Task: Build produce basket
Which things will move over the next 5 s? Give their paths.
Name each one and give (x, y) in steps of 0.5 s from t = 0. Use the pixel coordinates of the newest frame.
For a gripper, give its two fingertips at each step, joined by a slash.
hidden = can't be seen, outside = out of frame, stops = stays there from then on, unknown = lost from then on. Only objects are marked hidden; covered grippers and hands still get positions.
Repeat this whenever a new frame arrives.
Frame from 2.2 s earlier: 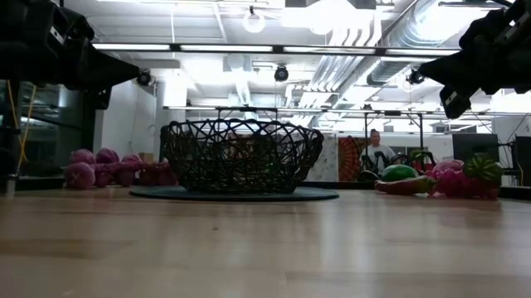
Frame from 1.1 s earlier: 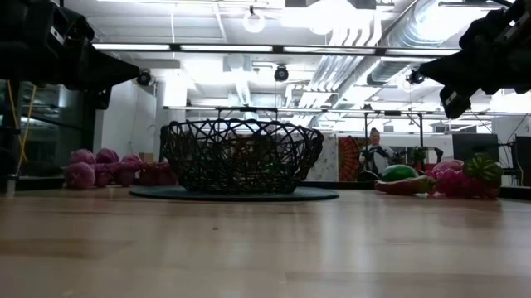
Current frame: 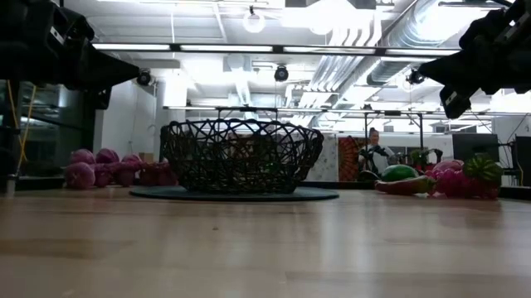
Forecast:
robot's left gripper: (144, 74)/(144, 73) (144, 74)/(144, 73) (144, 73)/(144, 73) (144, 73)/(144, 73) (144, 73)/(144, 72) (145, 73)/(140, 64) (150, 57)/(141, 33) (166, 21)/outside (175, 15)/outside (175, 17)/outside (172, 22)/outside
robot's right gripper: (421, 72)/(421, 72) (421, 72)/(421, 72) (421, 72)/(421, 72) (421, 72)/(421, 72) (421, 72)/(421, 72) (421, 72)/(421, 72) (421, 72)/(421, 72) (421, 72)/(421, 72) (421, 72)/(421, 72) (423, 14)/(423, 14) (402, 33)/(404, 43)

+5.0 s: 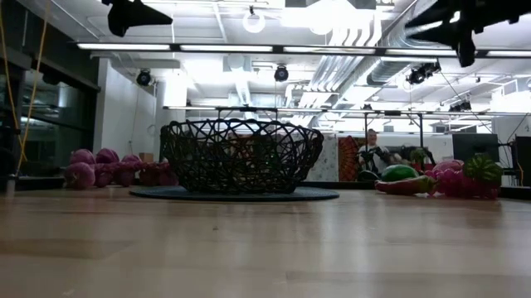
red chili pepper: (405, 185) (405, 185) (406, 186) (407, 186) (408, 186) (403, 173) (366, 118) (307, 84) (273, 133) (259, 161) (261, 176)
robot's left gripper: (172, 22)/outside (173, 18)/outside (167, 11)/outside (168, 11)/outside (168, 14)/outside (168, 15)/outside (167, 21)/outside (170, 1)/outside (176, 2)/outside stops
robot's right gripper: (402, 33)/(404, 43) (401, 132)/(420, 137) (401, 182)/(420, 180) (401, 174)/(418, 168) (400, 189)/(414, 183) (402, 193)/(409, 190) (359, 115)/(363, 116) (284, 71)/(287, 74) (262, 148)/(265, 149) (264, 170)/(271, 168) (259, 134)/(267, 133)

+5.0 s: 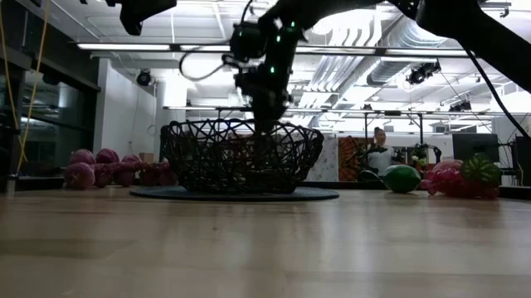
red grapes with green leaf: (463, 179) (463, 179) (463, 179) (463, 179) (463, 179) (454, 169) (420, 118) (366, 131) (313, 144) (260, 156) (255, 161)
robot's left gripper: (176, 4)/outside (175, 10)/outside (174, 14)/outside (174, 15)/outside (174, 14)/outside (174, 14)/outside (174, 14)/outside (174, 13)/outside (174, 13)/outside (175, 11)/outside (175, 9)/outside
robot's right gripper: (259, 134)/(267, 133) (290, 122)/(297, 124) (399, 115)/(415, 117) (454, 144)/(474, 136) (467, 183)/(493, 175) (474, 178)/(484, 174) (415, 91)/(415, 91) (306, 41)/(306, 41) (258, 102)/(258, 102) (265, 136)/(266, 136) (274, 133)/(288, 138)

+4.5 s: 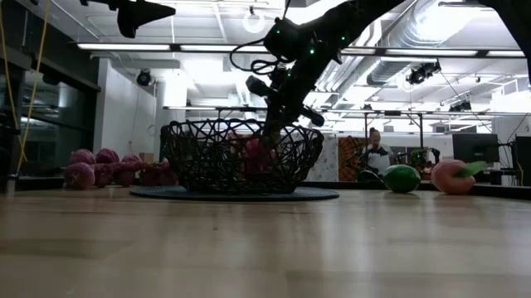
red grapes with green leaf: (260, 156) (255, 161) (250, 166) stops
large purple grape bunch: (120, 170) (120, 170) (120, 170) (120, 170) (120, 170) (120, 170) (120, 170) (120, 170) (127, 154) (142, 114) (158, 75)
robot's left gripper: (175, 11)/outside (175, 9)/outside (174, 11)/outside (179, 33)/(189, 13) (132, 102)/(150, 106) (113, 123)/(133, 132) (86, 137)/(115, 144) (74, 165)/(107, 167) (70, 176)/(104, 177) (79, 177)/(98, 177) (108, 104)/(124, 102)
robot's right gripper: (265, 136)/(266, 136) (274, 133)/(288, 138) (316, 68)/(328, 81) (334, 33)/(342, 54) (334, 38)/(343, 58) (336, 44)/(345, 62) (338, 48)/(347, 66) stops

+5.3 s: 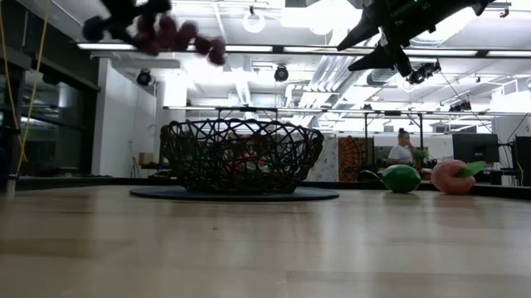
large purple grape bunch: (178, 39) (240, 35) (249, 51) (245, 60) (240, 88) (237, 120) (237, 139) (238, 150) stops
robot's left gripper: (143, 49)/(155, 44) (198, 52)/(210, 44) (204, 60)/(217, 53) (200, 64)/(213, 57) (189, 94)/(204, 86) (199, 134)/(215, 128) (187, 130)/(209, 124) (176, 118)/(200, 113) outside outside outside
robot's right gripper: (338, 52)/(348, 70) (338, 53)/(349, 71) (338, 52)/(349, 70) (337, 47)/(348, 63) (339, 48)/(350, 63) (339, 48)/(351, 63) (338, 47)/(350, 63) (338, 44)/(350, 60) outside/(340, 9) outside (345, 11)/(358, 26)

